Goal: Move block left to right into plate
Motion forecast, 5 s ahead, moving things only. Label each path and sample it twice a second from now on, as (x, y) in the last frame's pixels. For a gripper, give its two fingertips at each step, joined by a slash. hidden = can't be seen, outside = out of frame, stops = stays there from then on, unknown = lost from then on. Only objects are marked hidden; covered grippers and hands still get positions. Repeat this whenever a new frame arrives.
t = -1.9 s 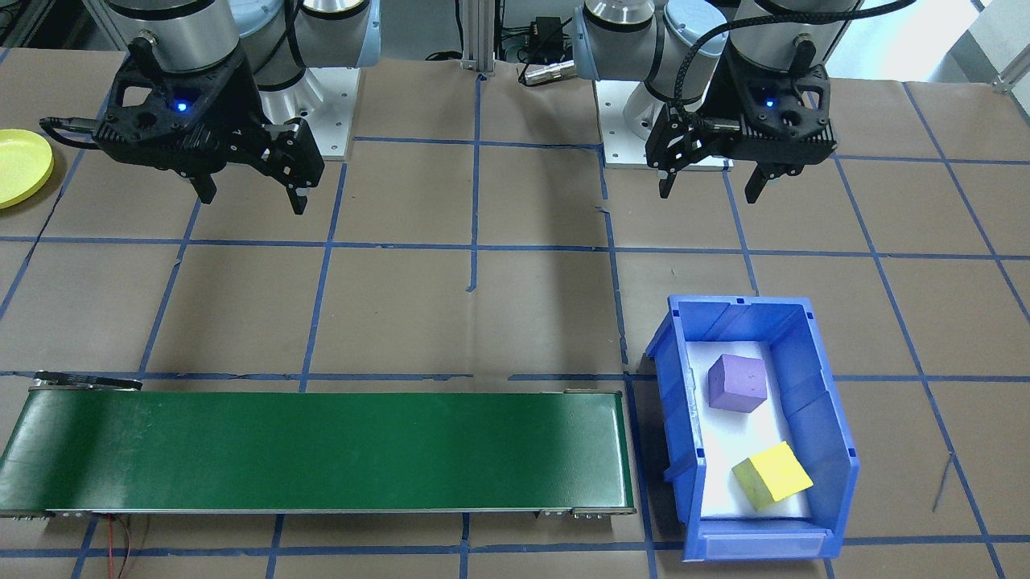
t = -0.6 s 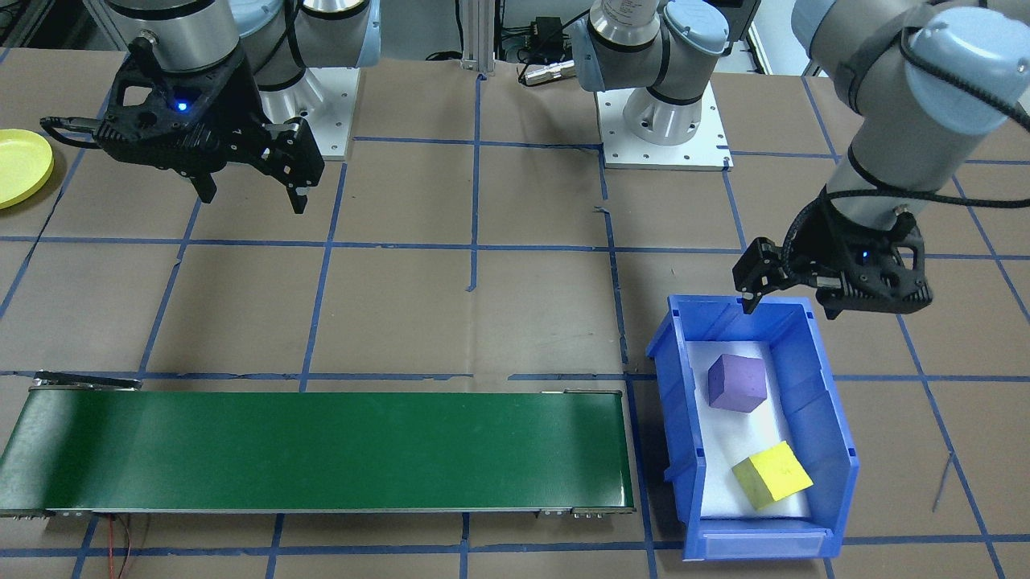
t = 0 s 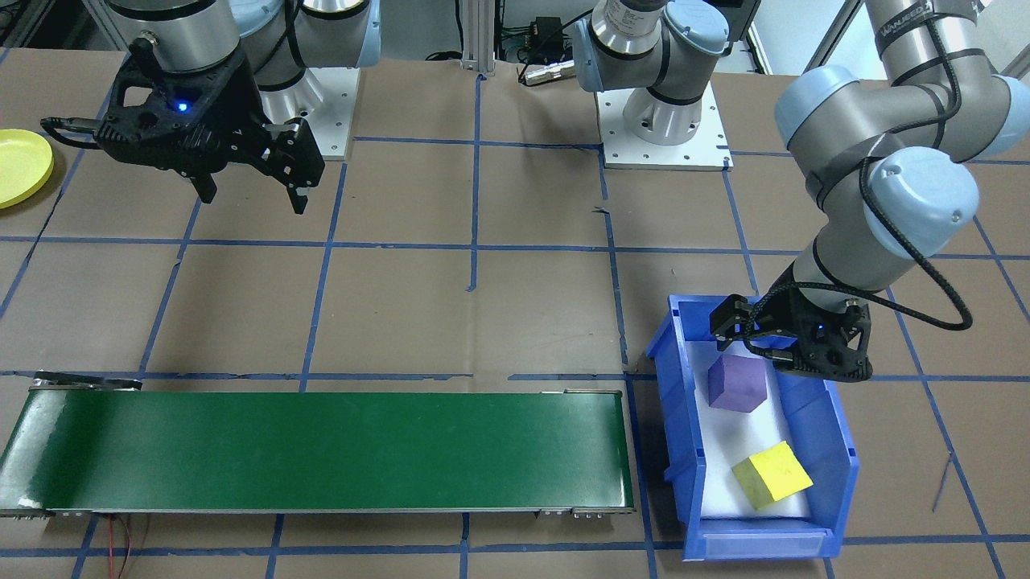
purple block: (737, 381) (737, 381) (737, 381) (737, 381) (742, 379) (753, 373) (743, 351) (712, 346) (658, 382) (605, 419) (570, 434)
right gripper: (719, 349)/(795, 367) (716, 362)/(787, 382) (713, 375)/(778, 396) (711, 383)/(772, 404) (716, 381)/(774, 398) (731, 370)/(784, 381) (718, 341)/(776, 345) (685, 331)/(747, 332) (633, 366)/(693, 373) (582, 402)/(639, 415) (569, 403)/(642, 421)

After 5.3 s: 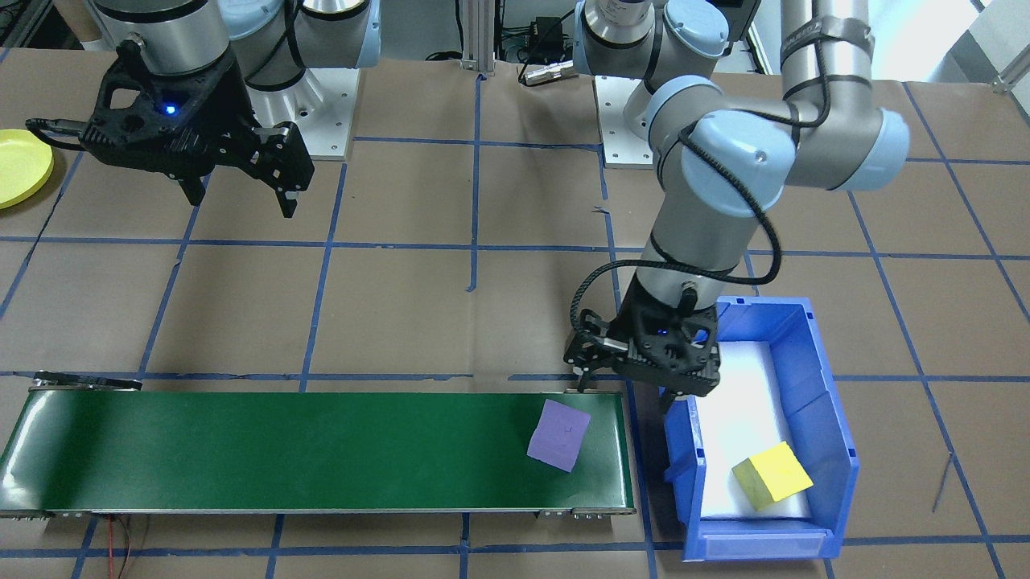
purple block: (558, 434) (535, 434) (511, 434) (487, 434) (463, 434) (439, 434) (413, 434) (389, 435) (364, 436) (338, 435) (311, 434)
yellow block: (771, 476) (771, 476) (771, 476) (771, 476) (773, 477) (776, 478) (774, 479) (771, 471) (737, 463) (675, 456) (614, 449)
left gripper: (195, 204)/(288, 216) (131, 210)/(217, 223) (67, 216)/(146, 231) (3, 222)/(76, 239) (0, 224)/(49, 240) (0, 226)/(24, 240) (0, 280)/(14, 291) (0, 312)/(19, 322) (4, 337)/(32, 343) (12, 357)/(50, 355) (19, 376)/(68, 367)
right gripper: (578, 391)/(665, 410) (633, 416)/(722, 433) (689, 441)/(780, 456) (744, 467)/(837, 478) (744, 470)/(833, 485) (740, 471)/(825, 491) (746, 473)/(815, 492) (745, 458)/(813, 465) (711, 446)/(778, 448) (648, 439)/(711, 442) (587, 430)/(647, 436)

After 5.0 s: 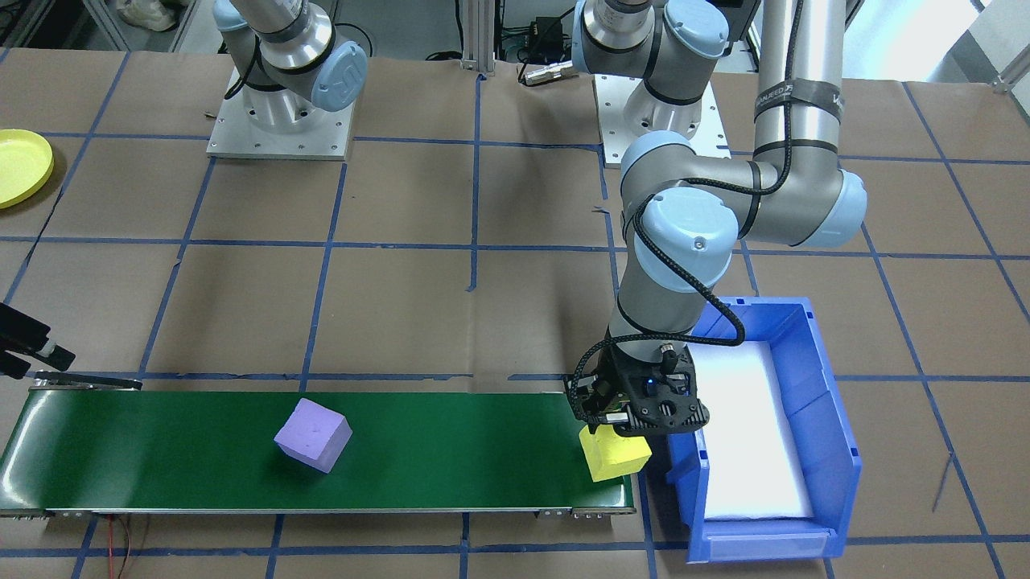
purple block: (312, 434) (285, 435) (258, 435) (231, 436) (205, 436) (178, 436) (152, 436) (126, 435) (100, 434) (86, 435) (77, 437)
yellow block: (615, 449) (588, 446) (561, 442) (534, 439) (509, 439) (485, 439) (459, 439) (432, 439) (406, 439) (380, 439) (354, 439)
left gripper: (19, 376)/(68, 367) (27, 374)/(73, 365) (34, 372)/(79, 364) (41, 370)/(85, 362) (34, 383)/(79, 380) (27, 398)/(71, 398) (28, 411)/(72, 415) (41, 422)/(81, 428) (54, 434)/(90, 441) stops
right gripper: (587, 431)/(647, 437) (589, 394)/(656, 398) (591, 357)/(666, 358) (592, 320)/(675, 319) (618, 272)/(704, 269) (645, 224)/(733, 218) (658, 197)/(747, 191) (654, 194)/(742, 190) (650, 192)/(738, 189) (660, 195)/(749, 193) (677, 201)/(765, 199)

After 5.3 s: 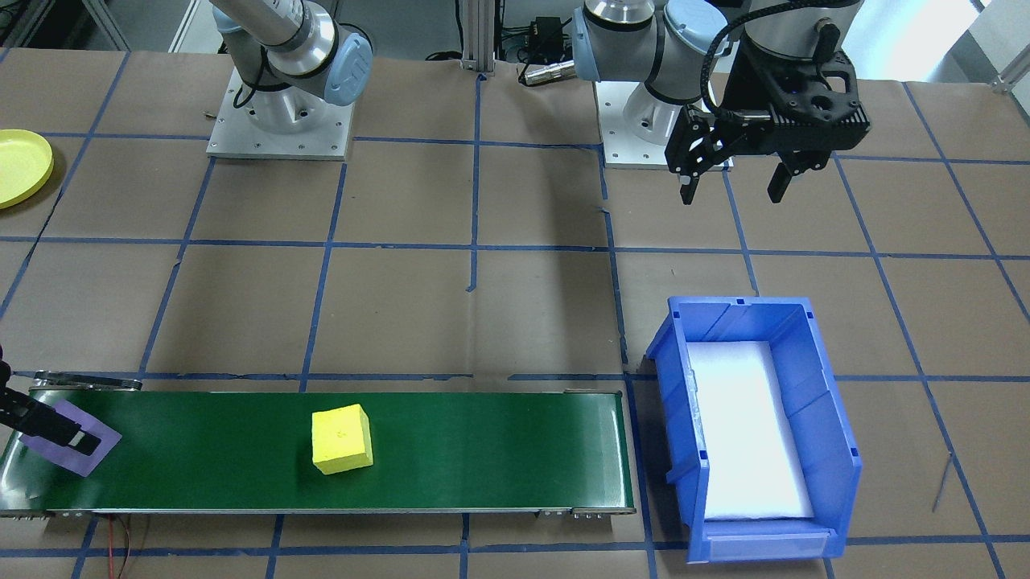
purple block: (72, 437) (31, 426) (3, 418) hidden hidden hidden hidden hidden hidden hidden hidden
yellow block: (341, 439) (315, 439) (289, 439) (263, 439) (237, 439) (212, 439) (186, 438) (160, 437) (133, 437) (118, 436) (104, 434)
left gripper: (56, 436)/(95, 447) (22, 425)/(45, 432) (0, 418)/(11, 421) outside outside outside outside outside (11, 445)/(85, 428) (24, 445)/(102, 428) (38, 444)/(118, 429)

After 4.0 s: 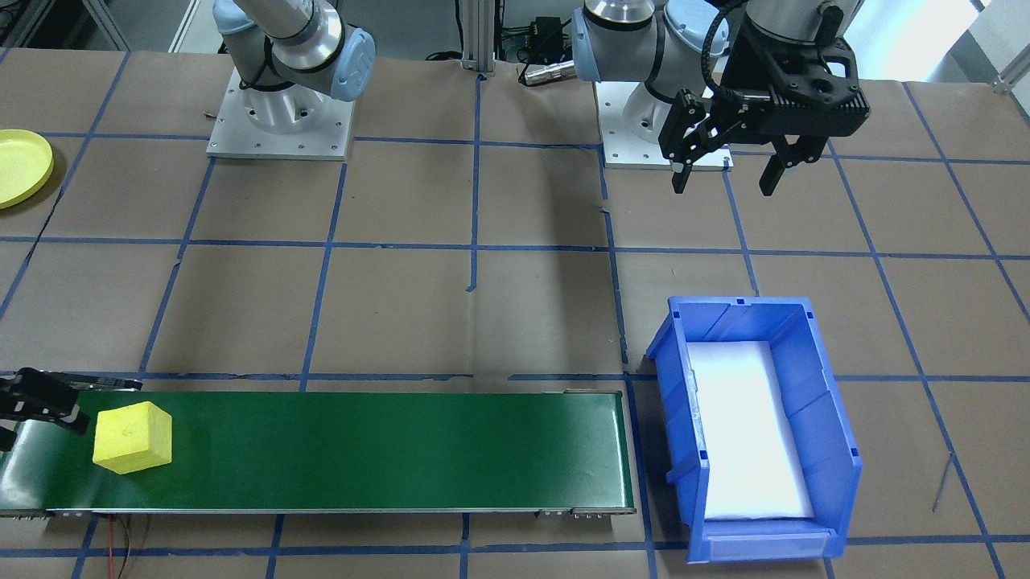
yellow block: (132, 437) (118, 436) (104, 434) (93, 433) hidden hidden hidden hidden hidden (2, 183) (2, 183)
left gripper: (11, 445)/(85, 428) (25, 445)/(102, 428) (38, 444)/(119, 429) (48, 444)/(132, 429) outside outside outside outside outside outside outside

